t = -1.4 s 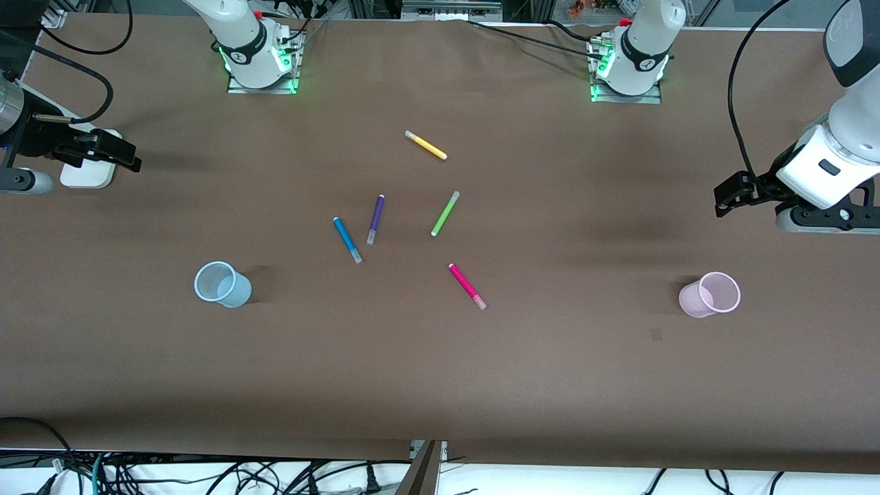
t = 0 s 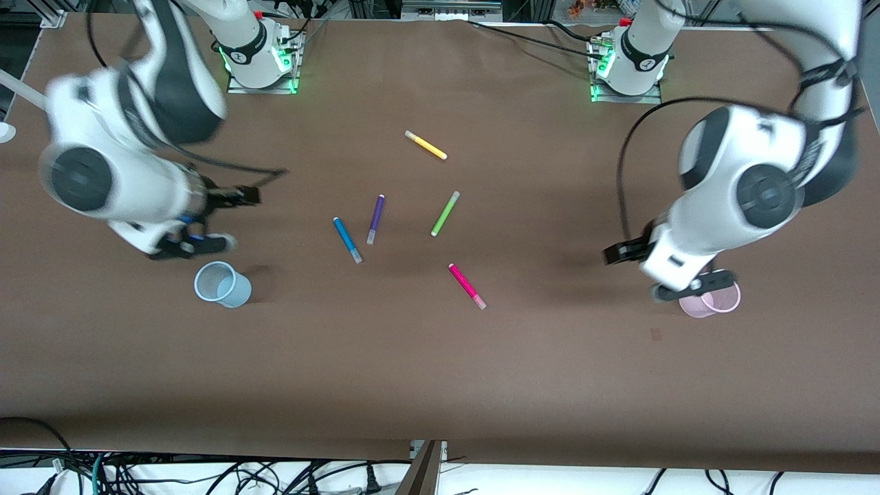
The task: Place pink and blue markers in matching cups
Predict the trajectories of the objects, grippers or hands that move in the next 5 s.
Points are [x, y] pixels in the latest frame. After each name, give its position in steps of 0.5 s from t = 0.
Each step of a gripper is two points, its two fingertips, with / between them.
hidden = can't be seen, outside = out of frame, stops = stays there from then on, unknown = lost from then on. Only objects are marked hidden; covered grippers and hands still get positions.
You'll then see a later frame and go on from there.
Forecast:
blue marker: [346, 239] [346, 239] [346, 239] hidden hidden hidden [227, 278] [219, 280] stops
pink marker: [467, 286] [467, 286] [467, 286] [467, 286] [465, 288] [501, 293] hidden [660, 304] [725, 309] [733, 304] hidden
robot's left gripper: [609, 260]/[653, 250] [512, 296]/[542, 272] [478, 311]/[501, 287] [467, 310]/[485, 292] [473, 304]/[477, 300] [503, 312]/[508, 308] [576, 308]/[582, 303] [656, 316]/[663, 312] [741, 321]/[748, 315] [743, 315]/[748, 308] [733, 320]/[749, 297]
robot's right gripper: [206, 207]/[253, 202] [281, 250]/[320, 241] [316, 260]/[351, 250] [332, 257]/[357, 248] [345, 259]/[351, 256] [307, 278]/[313, 273] [251, 281]/[255, 274] [227, 285]/[229, 278] [233, 288]/[235, 280] [204, 299]/[221, 263] [154, 271]/[188, 247]

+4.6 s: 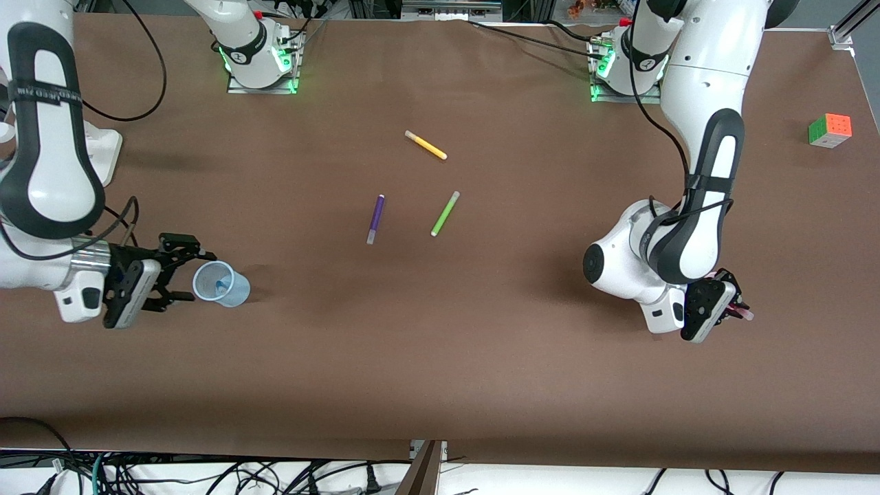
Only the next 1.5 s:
robot's left gripper: [742, 313]/[747, 306] [732, 322]/[751, 294] [702, 306]/[742, 281] [635, 275]/[679, 258]
robot's right gripper: [196, 296]/[215, 260] [146, 265]/[184, 244] [117, 203]/[167, 196] [81, 158]/[134, 153]

